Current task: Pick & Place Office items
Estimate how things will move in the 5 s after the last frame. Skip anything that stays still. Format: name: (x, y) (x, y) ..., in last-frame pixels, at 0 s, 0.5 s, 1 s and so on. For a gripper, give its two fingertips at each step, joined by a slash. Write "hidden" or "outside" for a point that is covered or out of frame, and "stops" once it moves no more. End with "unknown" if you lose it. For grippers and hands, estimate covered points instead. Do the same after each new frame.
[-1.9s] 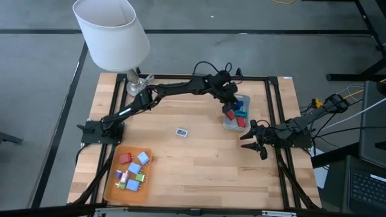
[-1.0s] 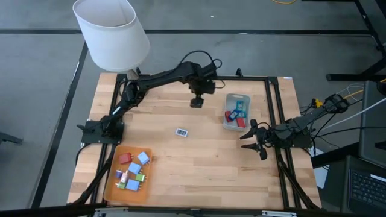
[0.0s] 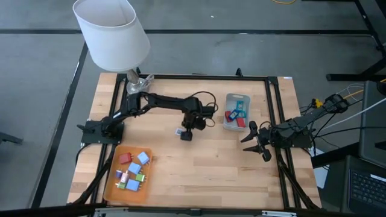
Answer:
white and pale blue eraser: (182, 133) (182, 133) (182, 133) (206, 118) (229, 104) (240, 105) (243, 107) (243, 107) (243, 109) (242, 115) (241, 120)
robot's left gripper: (188, 129)/(186, 138) (184, 131)/(182, 141) (185, 130)/(184, 135) (207, 116)/(208, 120) (235, 94)/(236, 98) (244, 102)/(246, 105) (245, 101)/(248, 108) (246, 101)/(249, 106) (246, 99)/(248, 102) (245, 99)/(247, 103) (243, 64)/(242, 68)
robot's right gripper: (243, 150)/(240, 143) (243, 150)/(240, 143) (242, 149)/(240, 142) (242, 149)/(240, 142) (242, 148)/(239, 140) (241, 147)/(239, 140) (242, 147)/(239, 140) (242, 147)/(239, 139) (242, 147)/(239, 139) (242, 146)/(239, 139) (251, 128)/(249, 120)

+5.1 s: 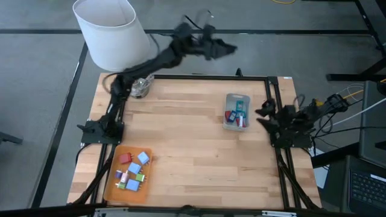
robot's left gripper: (239, 52)/(237, 55) (198, 39)/(185, 48) (168, 66)/(164, 83) (157, 94)/(152, 107) (147, 101)/(146, 112) (152, 107)/(152, 117) (153, 109)/(153, 118) (154, 112)/(154, 125) (156, 115)/(156, 127) (156, 115)/(156, 127) (153, 115)/(152, 128)
robot's right gripper: (255, 121)/(253, 113) (283, 113)/(277, 104) (294, 127)/(287, 118) (284, 130)/(277, 121) (266, 138)/(261, 130) (256, 140)/(252, 133) (252, 148)/(247, 141) (251, 157)/(246, 149) stops

